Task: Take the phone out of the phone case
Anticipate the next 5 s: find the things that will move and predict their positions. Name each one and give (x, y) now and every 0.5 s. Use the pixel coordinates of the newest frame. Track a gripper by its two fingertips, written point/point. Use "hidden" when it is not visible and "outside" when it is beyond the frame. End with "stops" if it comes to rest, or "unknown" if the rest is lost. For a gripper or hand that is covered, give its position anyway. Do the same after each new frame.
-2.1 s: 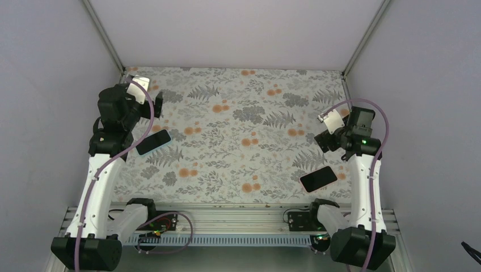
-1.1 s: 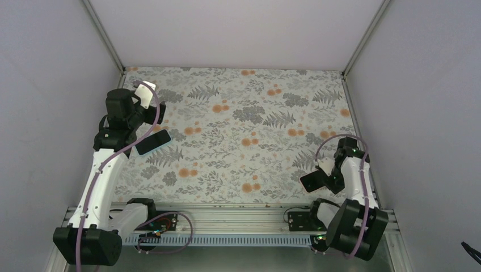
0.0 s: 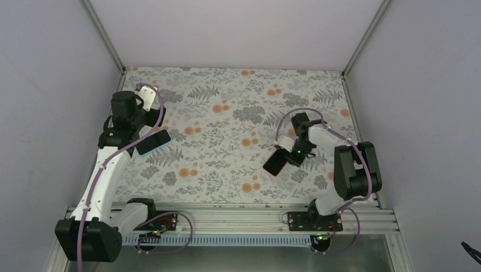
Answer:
black phone with blue edges: (276, 162) (270, 155) (258, 152) (247, 159) (247, 159) (247, 159) (247, 159) (248, 156) (245, 143) (238, 129) (234, 127)
pink phone case: (276, 162) (270, 155) (258, 152) (247, 159) (247, 159) (247, 159) (247, 159) (248, 156) (245, 143) (238, 129) (234, 127)
robot's left gripper: (136, 97)/(162, 106) (133, 104)/(159, 113) (129, 102)/(156, 111) (129, 104)/(156, 115) (131, 104)/(158, 115) (134, 106)/(160, 118) (139, 110)/(164, 123) (147, 107)/(170, 122) (186, 107)/(201, 125) (208, 108)/(219, 126) (217, 121)/(224, 134)
robot's right gripper: (292, 164)/(293, 163) (289, 159)/(290, 158) (251, 139)/(252, 138) (253, 153)/(260, 133) (253, 161)/(253, 139) (249, 165)/(248, 146) (253, 171)/(253, 151) (250, 165)/(251, 149) (246, 147)/(249, 129) (239, 141)/(243, 123) (236, 136)/(240, 117)

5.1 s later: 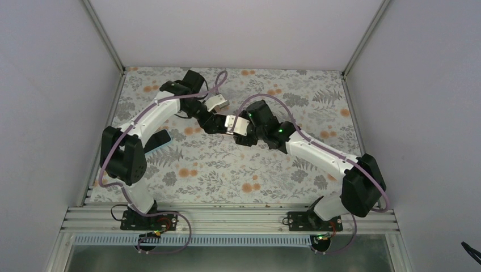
black phone with blue edges: (233, 126) (231, 129) (227, 131) (223, 128) (223, 130) (217, 147) (213, 160) (218, 153) (220, 151) stops
pink phone case: (233, 126) (231, 129) (227, 131) (223, 128) (223, 130) (217, 147) (213, 160) (218, 153) (220, 151) stops
robot's left gripper: (219, 120)/(226, 132) (224, 125)/(225, 127) (214, 119)/(215, 122) (214, 126)/(215, 128) (219, 131)/(219, 133) (207, 136)/(207, 139) (200, 156)/(200, 159) (208, 148)/(207, 151) stops
robot's right gripper: (234, 136)/(239, 117) (235, 136)/(240, 115) (263, 134)/(265, 110) (252, 142)/(246, 120) (242, 137)/(236, 119) (242, 129)/(236, 112) (254, 135)/(250, 117) (245, 151)/(241, 132) (243, 152)/(239, 135) (242, 153)/(237, 137) (241, 153)/(236, 137)

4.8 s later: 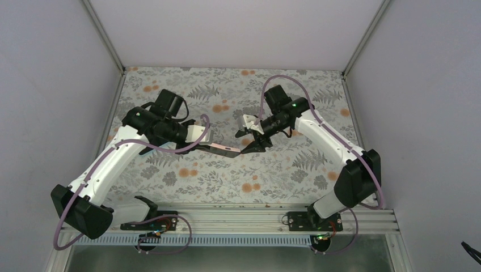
black phone with blue edges: (219, 150) (218, 148) (215, 144) (209, 138) (202, 130) (244, 85) (243, 42) (236, 43) (231, 43) (229, 42) (228, 41)
pink phone case: (219, 150) (218, 148) (215, 143) (209, 136) (202, 129) (244, 85) (244, 42) (236, 43) (232, 43) (230, 42) (228, 41)
robot's left gripper: (209, 145)/(209, 148) (209, 144)/(208, 147) (206, 142)/(206, 144) (202, 135)/(202, 138) (195, 125)/(195, 129) (186, 70)/(197, 102) (201, 39)/(221, 65) (215, 38)/(235, 62) (221, 47)/(239, 68) (220, 44)/(238, 65) (219, 41)/(238, 61)
robot's right gripper: (241, 152)/(237, 136) (240, 151)/(236, 136) (237, 141)/(235, 127) (221, 138)/(220, 122) (206, 129)/(206, 127) (239, 97)/(240, 96) (252, 46)/(253, 46) (240, 55)/(241, 55) (235, 48)/(236, 48) stops

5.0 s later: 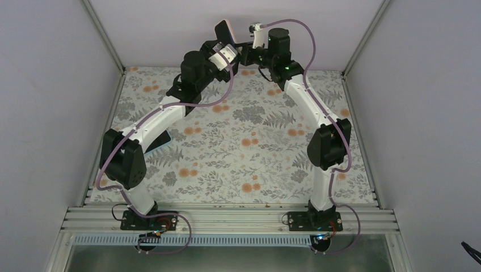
black phone with blue edges: (228, 41) (226, 37) (230, 32) (231, 26) (224, 40) (218, 56) (203, 85) (209, 139) (215, 156) (244, 149) (253, 144)
pink phone case: (228, 41) (227, 37) (231, 32) (234, 26) (237, 41) (245, 57) (271, 70) (290, 122) (295, 135) stops
robot's left gripper: (220, 41)/(238, 60) (216, 41)/(235, 53) (224, 41)/(236, 47) (231, 39)/(236, 41) (227, 53)/(231, 55) (213, 53)/(217, 56) (193, 76)/(194, 77) (209, 147)/(209, 148) (221, 152)/(214, 162) (247, 134)/(241, 153) (209, 97)/(213, 123)
robot's right gripper: (232, 47)/(233, 47) (232, 43)/(233, 43) (233, 41)/(234, 41) (234, 38)/(235, 38) (234, 52)/(235, 51) (245, 67)/(246, 66) (276, 76)/(277, 76) (295, 136)/(296, 136) (301, 134)/(318, 131) (310, 114)/(329, 109) (289, 111)/(306, 101)

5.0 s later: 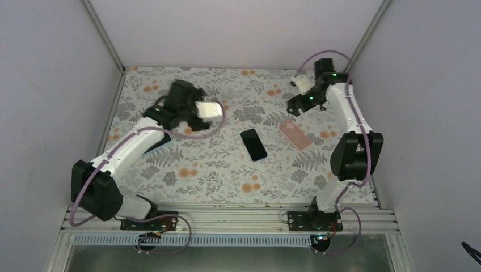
phone in light blue case: (153, 142) (153, 142) (153, 142) (154, 143) (161, 146) (172, 145) (176, 145) stops
robot's left gripper: (207, 96)/(212, 121) (140, 112)/(142, 113) (138, 138)/(138, 138) (138, 139)/(138, 139) (164, 157)/(164, 157) (188, 149)/(189, 154) (142, 96)/(160, 117) (124, 96)/(148, 111) (123, 100)/(147, 114) (124, 104)/(148, 117) (125, 107)/(149, 119)
robot's right gripper: (288, 111)/(305, 102) (247, 132)/(259, 115) (247, 138)/(259, 121) (247, 142)/(258, 125) (248, 137)/(259, 120) (248, 135)/(258, 116) (218, 132)/(224, 114) (185, 146)/(189, 127) (184, 152)/(189, 135) (182, 157)/(187, 139) (182, 154)/(186, 141)

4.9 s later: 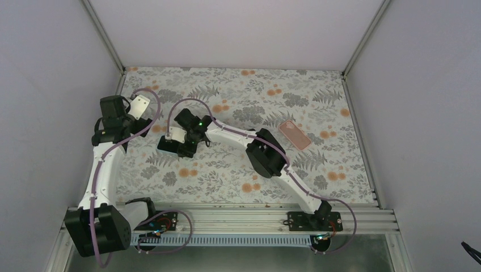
phone in light blue case: (176, 146) (180, 144) (189, 126) (179, 117) (179, 120) (179, 121) (191, 124) (202, 127) (204, 131) (207, 141) (209, 142)
robot's left gripper: (124, 107)/(148, 119) (142, 118)/(162, 130) (165, 121)/(174, 127) (172, 120)/(176, 123) (174, 120)/(176, 122) (175, 121)/(176, 121) (186, 123)/(187, 125) (198, 124)/(198, 127) (201, 129)/(200, 132) (202, 141)/(201, 144) (204, 138)/(204, 141)
robot's right gripper: (182, 155)/(186, 140) (193, 155)/(197, 140) (193, 134)/(198, 117) (185, 129)/(191, 112) (185, 131)/(190, 114) (184, 135)/(189, 115) (218, 124)/(219, 101) (224, 143)/(217, 122) (222, 139)/(213, 120) (239, 101)/(237, 82) (239, 149)/(230, 124)

